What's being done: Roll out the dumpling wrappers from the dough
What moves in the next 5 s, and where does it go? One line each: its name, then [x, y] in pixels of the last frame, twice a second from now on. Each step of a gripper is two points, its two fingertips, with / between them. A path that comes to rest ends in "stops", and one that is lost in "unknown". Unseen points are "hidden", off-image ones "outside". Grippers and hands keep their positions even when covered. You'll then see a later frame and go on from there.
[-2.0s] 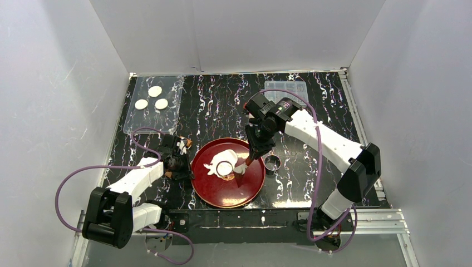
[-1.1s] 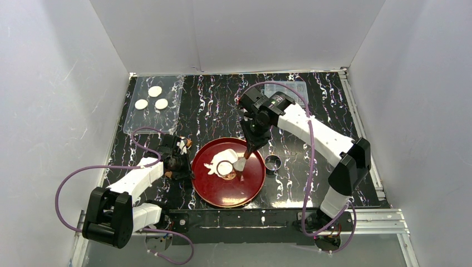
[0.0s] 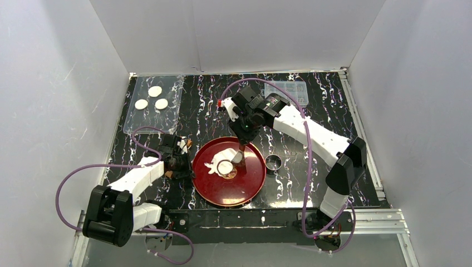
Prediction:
flattened white dough: [223, 161] [223, 160] [223, 159] [223, 157] [223, 156] [225, 155] [231, 156] [233, 157] [235, 159] stops
metal scraper with wooden handle: [240, 153] [238, 151] [237, 149] [237, 146] [237, 145] [238, 144] [247, 150] [252, 154] [257, 159] [260, 163] [259, 163]
left gripper: [195, 176]/[191, 178] [195, 175]/[191, 177] [195, 174]/[191, 176] [197, 173]/[193, 174] [197, 171]/[193, 173] [198, 170]/[195, 173] [202, 162]/[198, 165] [203, 157]/[199, 159] stops
right gripper: [240, 143]/[245, 145] [238, 143]/[243, 144] [236, 142]/[241, 143] [235, 140]/[240, 142] [235, 139]/[240, 140] [236, 139]/[241, 140] [245, 144]/[251, 146] [253, 148]/[258, 151] [260, 153]/[264, 156] [263, 156]/[268, 159] [263, 156]/[267, 159]

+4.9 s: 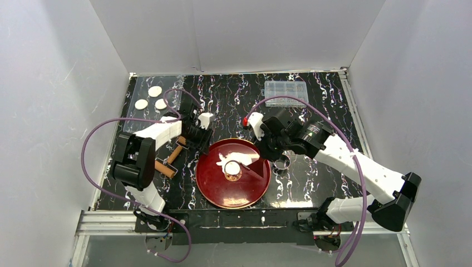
metal scraper with wooden handle: [260, 163] [258, 162] [256, 160] [253, 162] [251, 163] [250, 163] [249, 158] [249, 155] [250, 154] [251, 153] [254, 154]
left gripper: [208, 152]/[203, 153] [199, 176]/[195, 179] [197, 175]/[193, 177] [198, 173]/[193, 174] [198, 173]/[194, 174] [199, 172]/[194, 174] [199, 171]/[195, 172] [200, 169]/[195, 170] [200, 168]/[195, 170] stops
right gripper: [263, 156]/[268, 159] [262, 154]/[266, 157] [260, 153]/[264, 156] [256, 154]/[261, 157] [253, 156]/[257, 158] [250, 154]/[255, 156] [248, 151]/[253, 152] [248, 148]/[253, 149] [249, 147]/[254, 148] [250, 146]/[255, 147] [254, 147]/[259, 148]

